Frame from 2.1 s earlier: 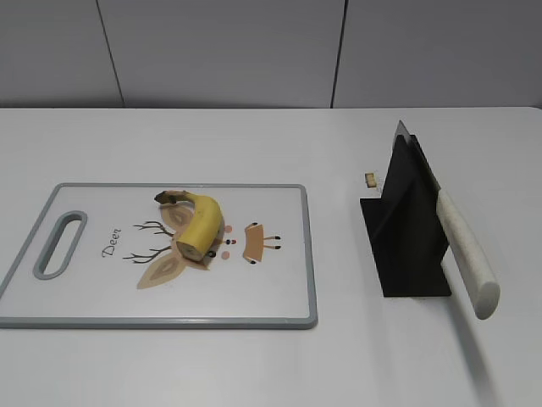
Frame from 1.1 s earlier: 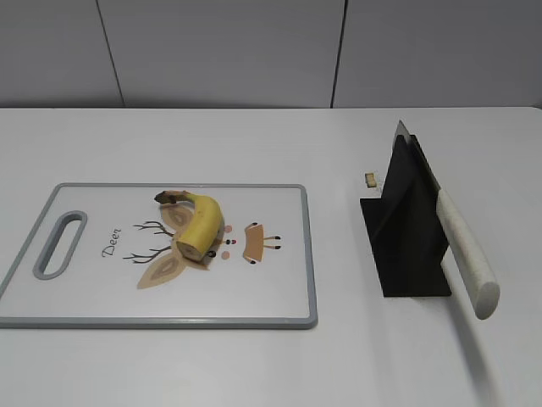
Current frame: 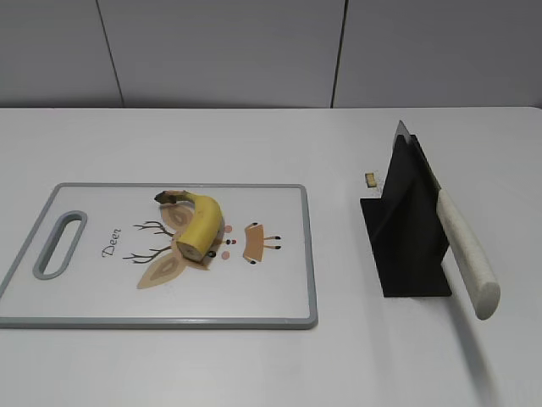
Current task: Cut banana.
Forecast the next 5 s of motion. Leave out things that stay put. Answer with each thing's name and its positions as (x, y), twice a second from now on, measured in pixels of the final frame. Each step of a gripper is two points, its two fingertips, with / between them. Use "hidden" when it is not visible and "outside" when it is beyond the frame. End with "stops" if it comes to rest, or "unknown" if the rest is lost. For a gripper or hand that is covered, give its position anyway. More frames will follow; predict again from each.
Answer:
white-handled knife: (451, 226) (451, 226) (451, 226) (451, 226) (451, 225) (451, 224) (456, 220) (471, 202) (475, 162) (481, 95) (450, 52)
robot's right gripper: outside outside (537, 236)/outside (444, 237)/(505, 240) (429, 260)/(486, 263) (439, 280)/(482, 284) (447, 281)/(466, 284) (473, 246)/(493, 249) (488, 195)/(509, 197) (502, 138)/(523, 140) (509, 52)/(527, 51)

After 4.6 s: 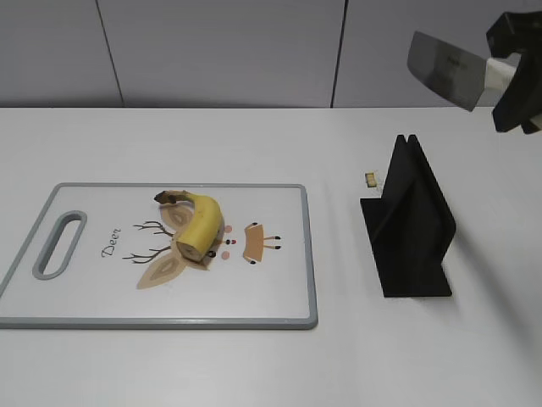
white-handled knife: (483, 81) (442, 44) (395, 30) (320, 81) (238, 117) (211, 121) (211, 137) (219, 169) (225, 205) (232, 212) (233, 214)
robot's left gripper: outside outside outside outside/(8, 102) (85, 80)/(84, 136) (103, 103)/(102, 150) (104, 137)/(103, 138) (122, 176)/(122, 176) (131, 205)/(131, 205) (140, 220)/(140, 221) (145, 223)/(145, 223)
robot's right gripper: (504, 123)/(525, 125) (510, 40)/(528, 37) (451, 57)/(461, 48) (382, 113)/(386, 104) (318, 133)/(318, 122) (291, 137)/(291, 127) (293, 142)/(292, 131) (297, 184)/(298, 174) (295, 230)/(297, 219) (299, 231)/(301, 221) (301, 232)/(302, 221)

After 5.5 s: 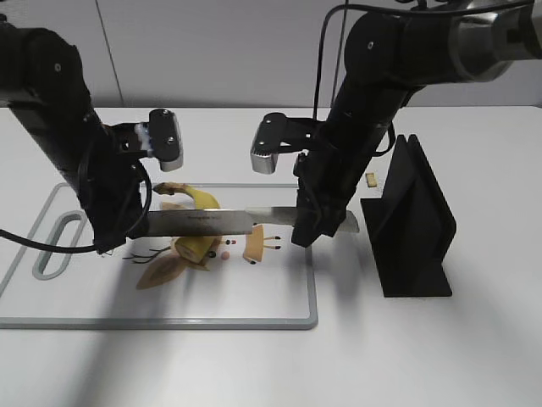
white-handled knife: (231, 222) (231, 225) (231, 237) (230, 221) (231, 187) (237, 166) (235, 165) (253, 109) (365, 62) (456, 69) (476, 118)
robot's left gripper: (145, 231)/(145, 231) (148, 233)/(148, 234) (154, 242)/(154, 244) (147, 228)/(147, 229) (128, 183)/(128, 184) (115, 130)/(116, 170) (94, 90)/(100, 151) outside/(23, 135) outside outside outside
robot's right gripper: (300, 242)/(302, 232) (301, 249)/(303, 238) (302, 266)/(304, 255) (301, 249)/(303, 238) (302, 207)/(303, 195) (314, 198)/(312, 186) (319, 197)/(318, 186) (316, 131)/(322, 123) (375, 69)/(391, 65) (497, 104)/(518, 104) (489, 162)/(509, 162)

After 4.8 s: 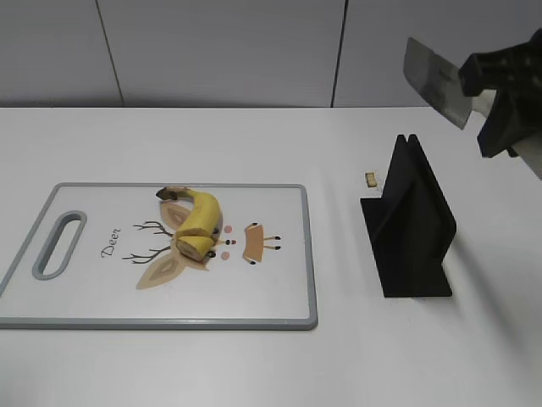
white-handled knife: (477, 109) (474, 133) (465, 148) (455, 155) (456, 134) (459, 163) (455, 181) (450, 198) (445, 216) stops
robot's right gripper: (492, 144)/(512, 145) (481, 165)/(500, 166) (466, 177)/(485, 177) (452, 195)/(470, 194) (457, 169)/(476, 169) (462, 193)/(481, 193) (461, 217)/(480, 217) (452, 235)/(471, 235) (428, 228)/(482, 227) (490, 176)/outside outside

